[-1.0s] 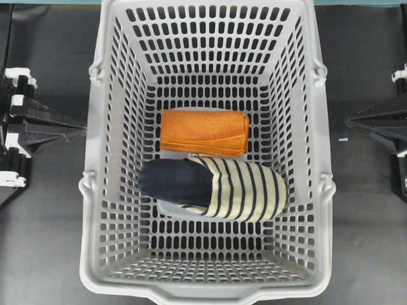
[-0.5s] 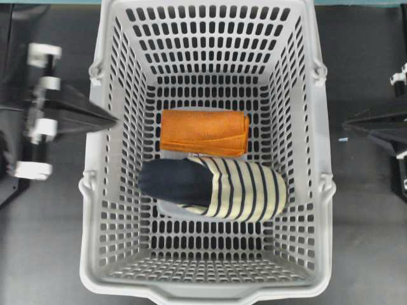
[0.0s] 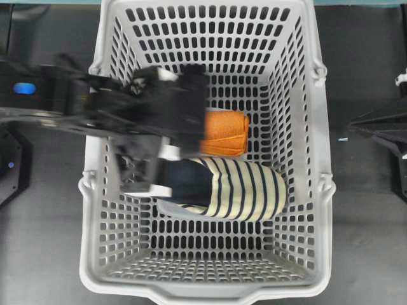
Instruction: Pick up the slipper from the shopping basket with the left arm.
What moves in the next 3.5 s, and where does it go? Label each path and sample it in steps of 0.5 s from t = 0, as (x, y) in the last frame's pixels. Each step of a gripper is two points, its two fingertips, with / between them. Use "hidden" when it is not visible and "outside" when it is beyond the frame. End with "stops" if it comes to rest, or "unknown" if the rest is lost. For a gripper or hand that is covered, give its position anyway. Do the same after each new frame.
striped slipper: (213, 187) (213, 187) (213, 187) (212, 185) (209, 172) (209, 172) (206, 172) (198, 173)
left gripper: (167, 121)/(159, 165) (207, 138)/(198, 194) (215, 155)/(208, 212) (213, 158)/(207, 203) (214, 134)/(208, 187) (217, 132)/(211, 187) (215, 132)/(209, 188) (205, 135)/(198, 189)
right gripper: (349, 123)/(349, 126) (352, 123)/(352, 127) (351, 125)/(351, 128) (350, 125)/(350, 129) (352, 124)/(352, 128) (354, 124)/(354, 128) (356, 124)/(356, 128) (358, 125)/(358, 128)

